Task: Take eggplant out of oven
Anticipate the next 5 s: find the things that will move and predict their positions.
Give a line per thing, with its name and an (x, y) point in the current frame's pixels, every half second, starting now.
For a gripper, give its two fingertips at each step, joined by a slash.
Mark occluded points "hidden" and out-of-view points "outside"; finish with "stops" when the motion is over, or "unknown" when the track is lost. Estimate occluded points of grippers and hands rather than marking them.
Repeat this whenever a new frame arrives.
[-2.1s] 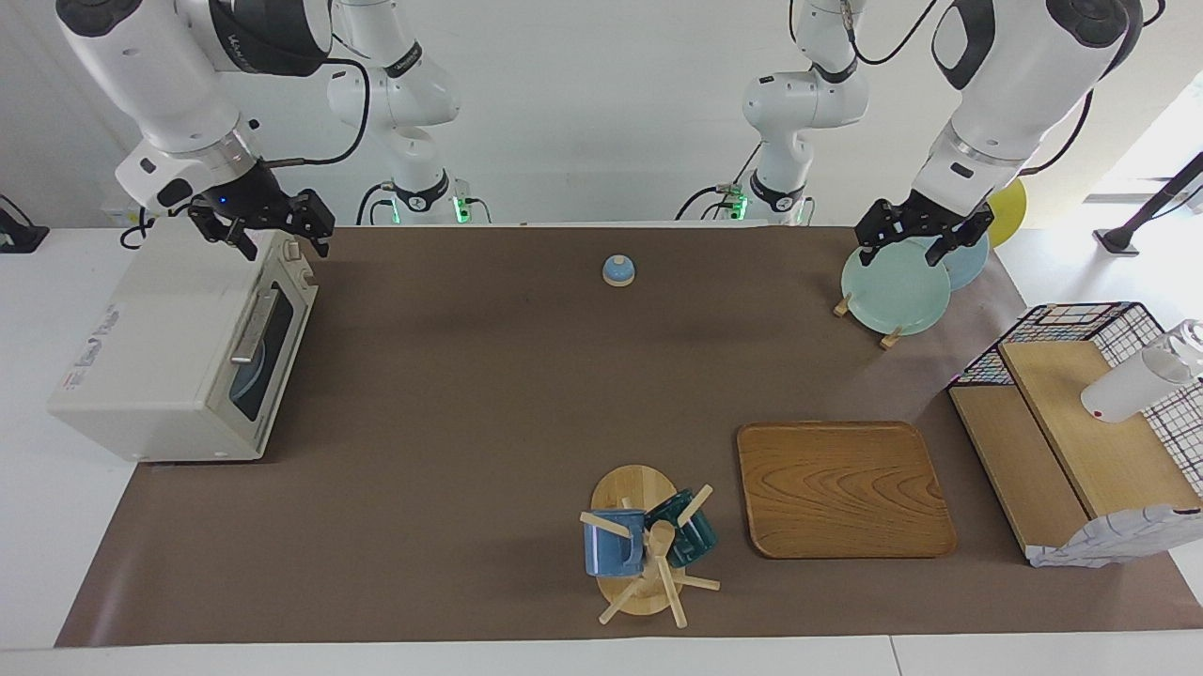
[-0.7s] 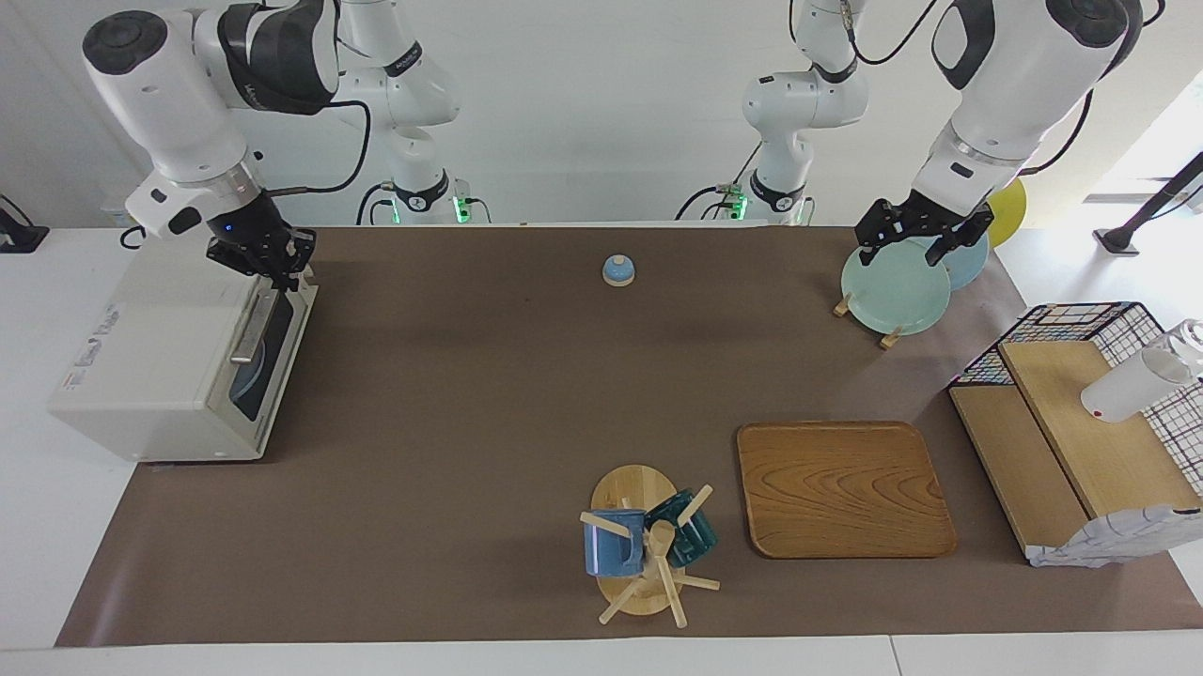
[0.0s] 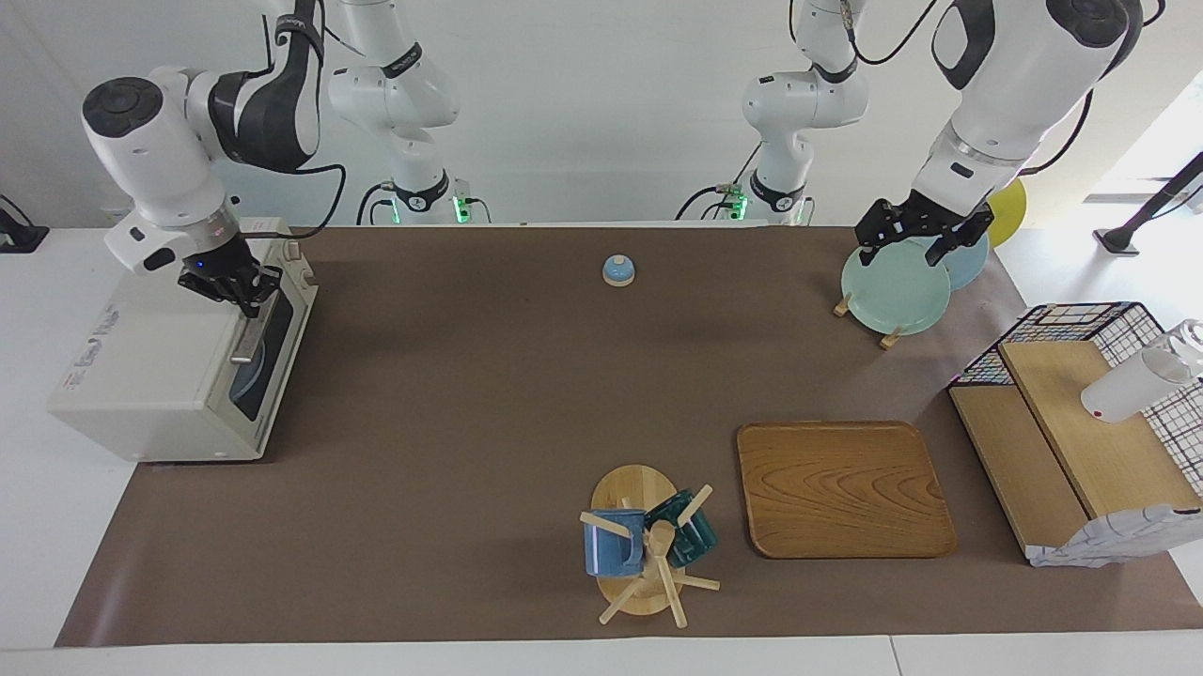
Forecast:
toaster oven door: (265, 357) (265, 357) (287, 362) (318, 374) (327, 378) stops
light blue plate: (237, 364) (237, 364) (239, 364) (248, 365) (258, 366) (261, 368) (263, 369) (267, 371) (271, 374) (270, 376) (300, 376)
dark purple eggplant: hidden hidden (210, 382) (223, 383) (236, 383) (240, 383) (244, 383) (253, 382) (265, 382) (264, 384) (295, 386)
robot's right gripper: (252, 313)/(253, 313) (258, 318)/(258, 318) (305, 334)/(306, 334) (362, 370)/(362, 370) (378, 387)/(379, 387) (395, 390)/(397, 390) (330, 363)/(363, 363) (322, 369)/(342, 369) (324, 366)/(327, 366) (318, 367)/(334, 366) (322, 363)/(323, 363)

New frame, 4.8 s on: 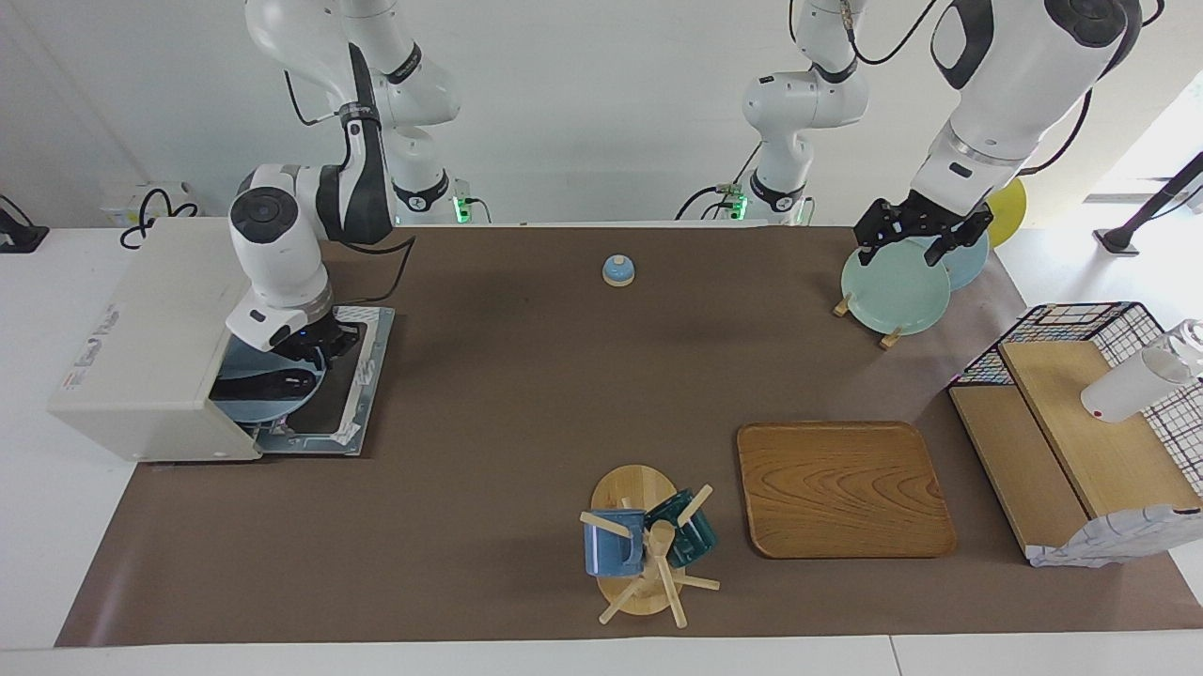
toaster oven door: (329, 379) (329, 379) (329, 379) (329, 379) (329, 379) (329, 379) (329, 379) (329, 379) (329, 379) (329, 379) (292, 364)
light blue plate: (269, 376) (339, 377) (475, 361) (592, 365) (622, 377) stops
dark purple eggplant: (263, 385) (334, 388) (471, 372) (586, 374) (622, 375) (621, 378) (615, 382) stops
robot's left gripper: (867, 261)/(929, 260) (867, 261)/(929, 260) (868, 262)/(930, 261) (877, 265)/(939, 263) (883, 269)/(945, 267) (872, 279)/(927, 267) (753, 325)/(791, 296) (646, 380)/(687, 357) (589, 394)/(633, 378) stops
robot's right gripper: (319, 366)/(329, 365) (360, 359)/(361, 359) (544, 332)/(545, 332) (660, 353)/(662, 353) (664, 363)/(673, 362) (537, 363)/(547, 363) (440, 378)/(443, 378) (401, 384)/(402, 384) (392, 382)/(392, 382) (382, 382)/(382, 382) (323, 346)/(324, 346)

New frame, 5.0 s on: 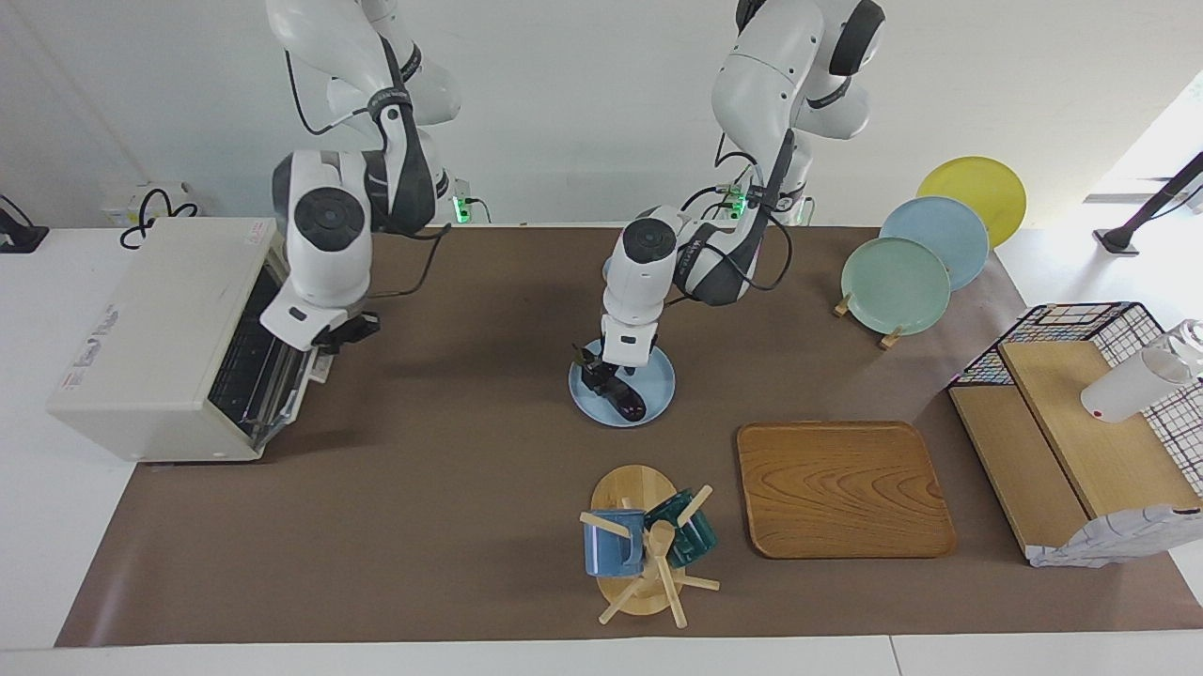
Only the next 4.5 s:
toaster oven door: (293, 364) (267, 357) stops
dark purple eggplant: (613, 385) (625, 387) (766, 429) (850, 468) (851, 486) (845, 488) stops
robot's left gripper: (597, 397)/(626, 378) (610, 401)/(626, 391) (756, 428)/(775, 422) (846, 478)/(865, 474) (837, 486)/(857, 484) (825, 485)/(868, 480) (843, 473)/(897, 465) (882, 372)/(943, 362) (875, 278)/(937, 269) (855, 269)/(913, 261)
robot's right gripper: (330, 348)/(330, 348) (261, 324)/(262, 324) (268, 282)/(288, 280) (254, 278)/(316, 272) (255, 267)/(324, 260) stops

